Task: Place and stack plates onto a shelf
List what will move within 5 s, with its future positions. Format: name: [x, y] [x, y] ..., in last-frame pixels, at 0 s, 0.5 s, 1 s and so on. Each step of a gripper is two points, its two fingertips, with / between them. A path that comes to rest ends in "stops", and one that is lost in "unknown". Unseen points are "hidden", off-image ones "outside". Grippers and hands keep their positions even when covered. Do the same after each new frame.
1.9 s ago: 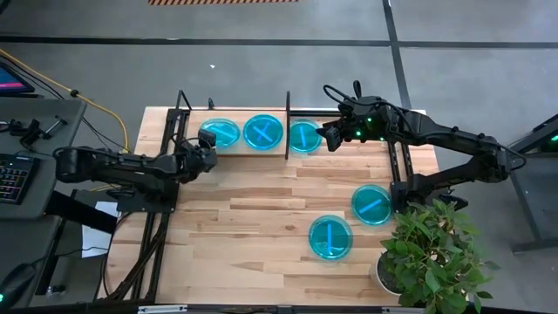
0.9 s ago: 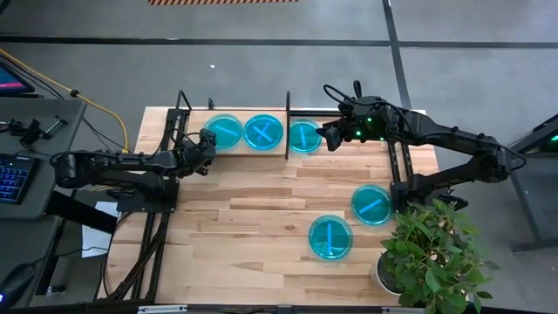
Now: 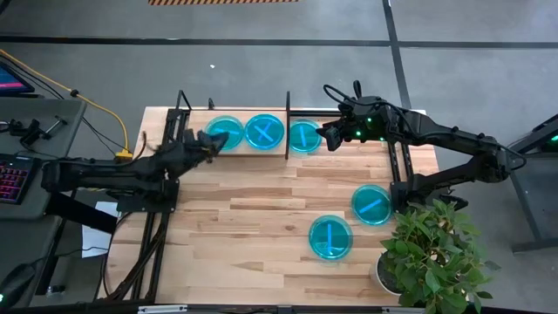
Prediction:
robot's left gripper: [228, 136]/[228, 132] [232, 131]/[232, 136] [229, 124]/[230, 130] stops
robot's right gripper: [317, 130]/[323, 126] [314, 133]/[318, 128] [322, 139]/[329, 137] [319, 137]/[326, 138] [315, 137]/[322, 139] [316, 136]/[320, 137] [327, 127]/[327, 127] [335, 124]/[335, 124] [326, 131]/[331, 132] [316, 128]/[324, 130] [322, 134]/[324, 134]

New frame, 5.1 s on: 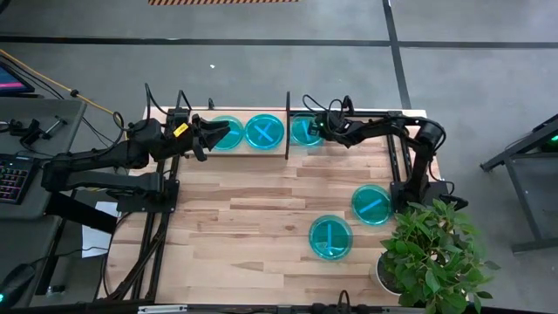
translucent teal plate: [307, 129] [310, 136] [322, 123] [317, 102] [264, 101] [232, 119] [227, 130] [229, 130] [232, 134] stops
robot's left gripper: [228, 122]/[230, 127] [228, 122]/[230, 127] [228, 122]/[230, 127] [228, 120]/[229, 125] [213, 104]/[211, 110] [212, 104]/[211, 110] [213, 106]/[211, 112] [213, 106]/[211, 112] [213, 106]/[211, 112] [219, 110]/[218, 116] [246, 135]/[251, 137]
robot's right gripper: [323, 135]/[323, 135] [327, 130]/[327, 130] [339, 115]/[339, 115] [340, 97]/[340, 97] [287, 89]/[288, 89] [247, 107]/[247, 107] [245, 119]/[245, 119] [247, 117]/[247, 117] [245, 113]/[252, 113] [260, 96]/[267, 91] [310, 86]/[317, 80]

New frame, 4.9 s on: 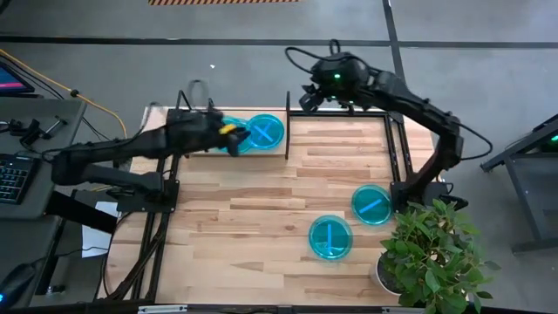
translucent teal plate: [330, 237] [330, 237] [330, 237] [330, 237] [330, 237] [330, 237] [330, 237] [330, 237] [330, 237] [326, 234] [312, 237]
robot's left gripper: [245, 129]/[249, 132] [261, 136]/[261, 136] [260, 140]/[260, 140] [249, 137]/[249, 137] [244, 132]/[244, 132] [260, 131]/[260, 131] [253, 139]/[253, 139] stops
robot's right gripper: [303, 88]/[310, 82] [324, 88]/[332, 82] [324, 91]/[331, 85] [325, 90]/[333, 84] [326, 92]/[334, 86] [330, 146]/[335, 140] [341, 216]/[345, 211] [337, 216]/[342, 212] [334, 222]/[339, 218] [339, 220]/[339, 220] [327, 223]/[327, 223]

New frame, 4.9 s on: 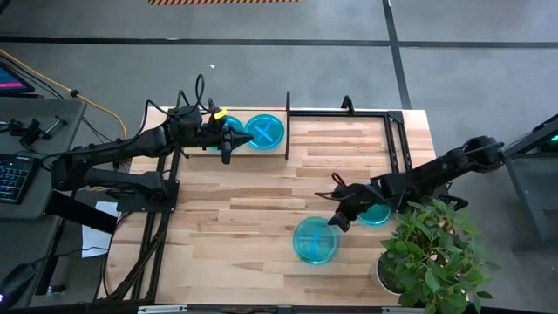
translucent teal plate: [316, 240] [290, 213] [277, 160] [324, 126] [304, 126] [284, 126] [274, 128] [269, 130] [264, 131] stops
robot's left gripper: [252, 137]/[252, 137] [249, 125]/[249, 125] [227, 114]/[227, 114] [227, 115]/[227, 115] [226, 113]/[226, 113] stops
robot's right gripper: [329, 224]/[329, 224] [307, 197]/[307, 197] [295, 144]/[295, 144] [344, 117]/[344, 117] [326, 126]/[326, 126] [304, 121]/[304, 121] [290, 119]/[290, 119] [290, 117]/[290, 117] [284, 119]/[289, 120] [308, 127]/[316, 125] [353, 175]/[361, 175]

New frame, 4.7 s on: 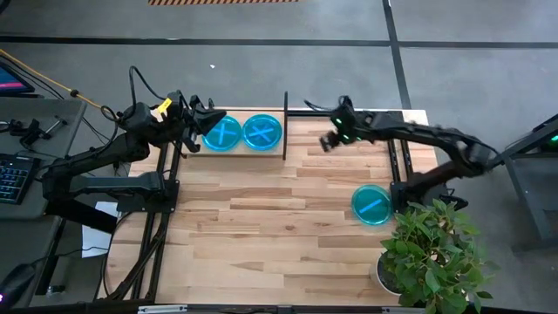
translucent teal plate: [372, 204] [372, 204] [372, 204] [347, 204] [296, 201] [262, 197] stops
robot's left gripper: [226, 111]/[226, 111] [226, 111]/[226, 111] [226, 111]/[226, 111] [226, 110]/[226, 110] [226, 110]/[226, 110] [226, 110]/[226, 110] [235, 142]/[235, 142] [244, 181]/[244, 181] [241, 184]/[245, 187] [240, 184]/[246, 188] [246, 188]/[250, 191]
robot's right gripper: [326, 138]/[333, 134] [364, 194]/[372, 193] [370, 201]/[371, 201] [347, 205]/[347, 205] [291, 200]/[291, 200] [257, 192]/[257, 192] [310, 177]/[310, 177] [322, 171]/[322, 171] stops

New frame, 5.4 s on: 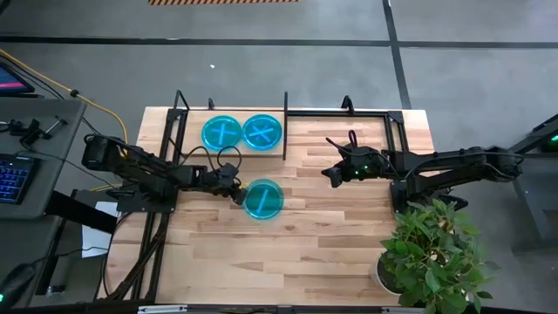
translucent teal plate: [262, 199] [261, 196] [245, 155] [234, 147] [223, 138] [219, 133] stops
robot's left gripper: [245, 191]/[246, 191] [248, 181]/[248, 181] [225, 149]/[225, 149] [213, 154]/[213, 154] [206, 147]/[206, 147] [197, 142]/[197, 142] [201, 138]/[201, 137] [205, 141]/[208, 137] [206, 147]/[211, 143] [232, 148]/[236, 148] [232, 149]/[232, 149]
robot's right gripper: [322, 172]/[322, 172] [322, 172]/[322, 172] [322, 172]/[322, 172] [322, 172]/[322, 172] [322, 173]/[322, 173] [322, 173]/[322, 173] [322, 172]/[322, 172] [322, 172]/[322, 172] [322, 172]/[322, 172] [321, 169]/[321, 169] [314, 160]/[314, 160]

